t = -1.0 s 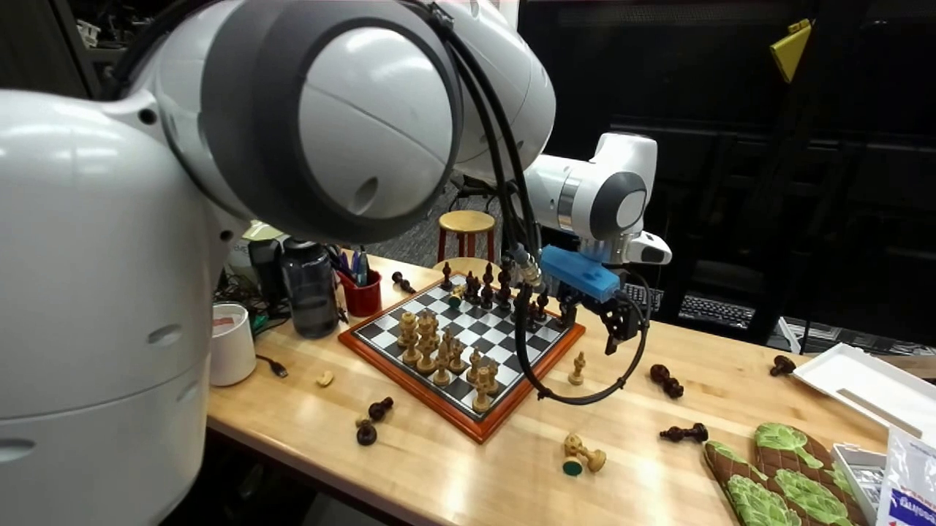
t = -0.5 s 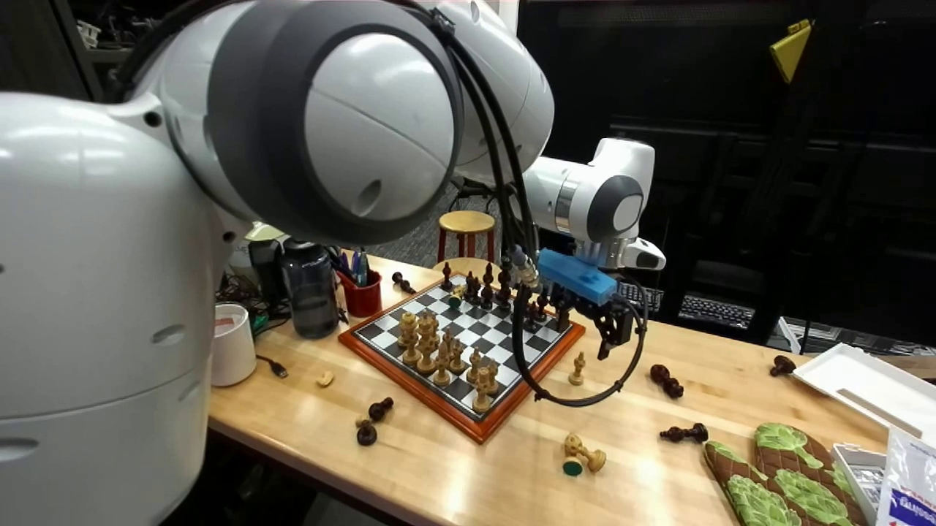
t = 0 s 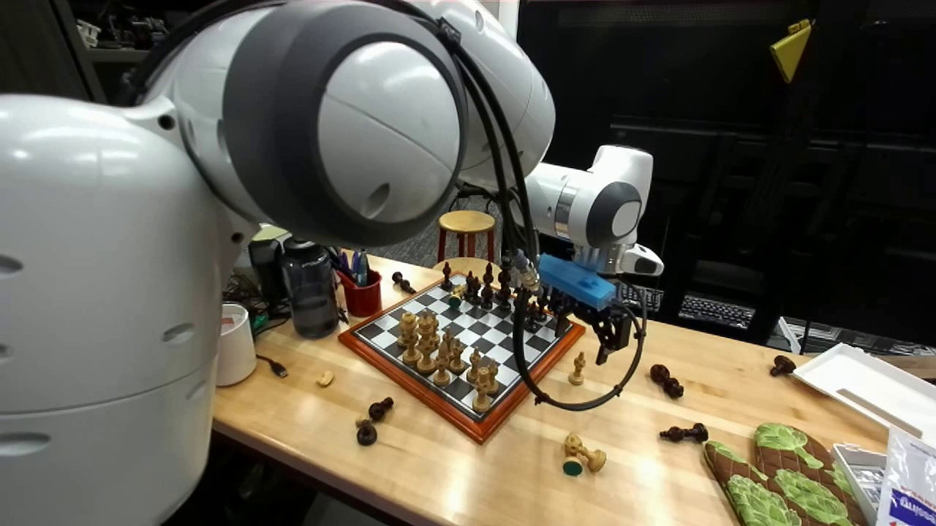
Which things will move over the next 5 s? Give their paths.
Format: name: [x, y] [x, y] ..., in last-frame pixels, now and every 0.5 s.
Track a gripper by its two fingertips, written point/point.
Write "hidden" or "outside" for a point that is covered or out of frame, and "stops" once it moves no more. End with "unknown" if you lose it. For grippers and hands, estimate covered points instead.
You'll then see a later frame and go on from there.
light wooden chess pawn: [578, 370] [578, 370] [578, 370] [578, 370] [576, 364] [571, 344] [562, 319] [534, 293] [522, 289] [522, 290] [501, 285]
gripper: [599, 363]/[560, 338] [597, 367]/[559, 342] [598, 371]/[559, 346] [590, 376]/[566, 361] [581, 373]/[571, 367] [579, 361]/[569, 356] [567, 322]/[556, 319] [535, 289]/[524, 287] [528, 287]/[516, 285] [528, 288]/[516, 286] [508, 284]/[497, 282]

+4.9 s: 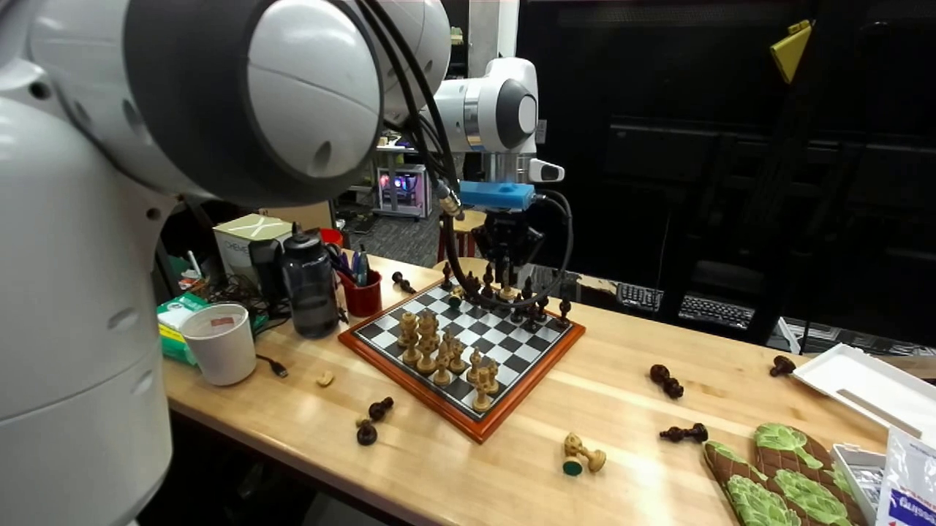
light wooden chess pawn: [506, 286] [472, 280] [451, 280] [431, 282] [412, 291] [400, 300] [390, 305] [384, 310] stops
gripper: [512, 285]/[501, 283] [476, 276]/[465, 274] [449, 277]/[438, 276] [434, 286]/[424, 285] [416, 293]/[405, 292] [404, 299]/[393, 299] [395, 305]/[384, 304] [390, 308]/[379, 307] [391, 312]/[380, 311] [396, 312]/[379, 311] [409, 307]/[372, 305]

